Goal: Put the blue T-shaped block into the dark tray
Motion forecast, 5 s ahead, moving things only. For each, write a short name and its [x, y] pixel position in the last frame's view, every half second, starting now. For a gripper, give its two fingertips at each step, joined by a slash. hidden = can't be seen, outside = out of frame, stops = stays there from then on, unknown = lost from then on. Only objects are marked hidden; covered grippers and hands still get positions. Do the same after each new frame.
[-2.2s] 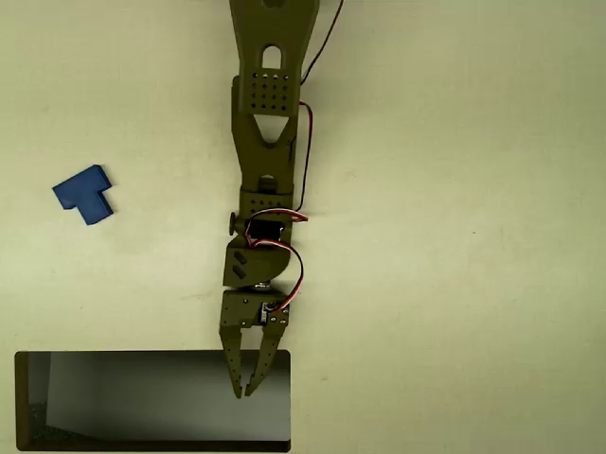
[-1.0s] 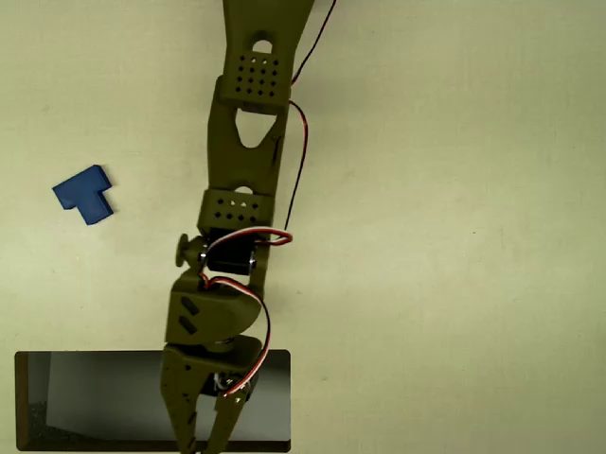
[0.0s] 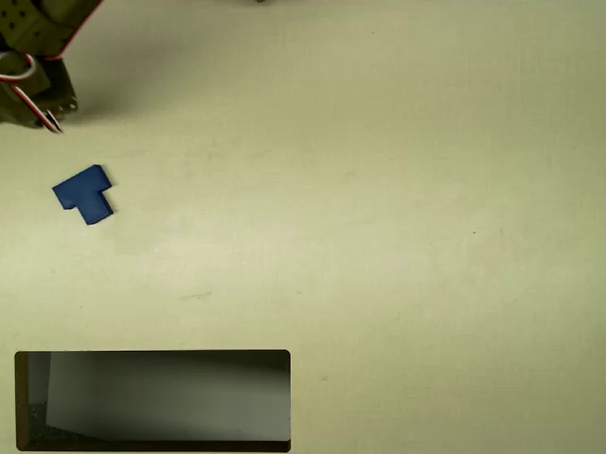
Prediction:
blue T-shaped block: [86, 194] [86, 194] [117, 249] [142, 300] [147, 307] [150, 312] [188, 336] [215, 353] hidden hidden hidden
robot gripper: [40, 116]/[50, 121] [51, 155]/[62, 159] [102, 227]/[114, 226] [155, 261]/[167, 259] [111, 249]/[123, 246] [100, 289]/[113, 286] [142, 337]/[154, 335] [204, 380]/[214, 378] [260, 405]/[269, 402] [263, 400]/[271, 398] [267, 400]/[276, 398]

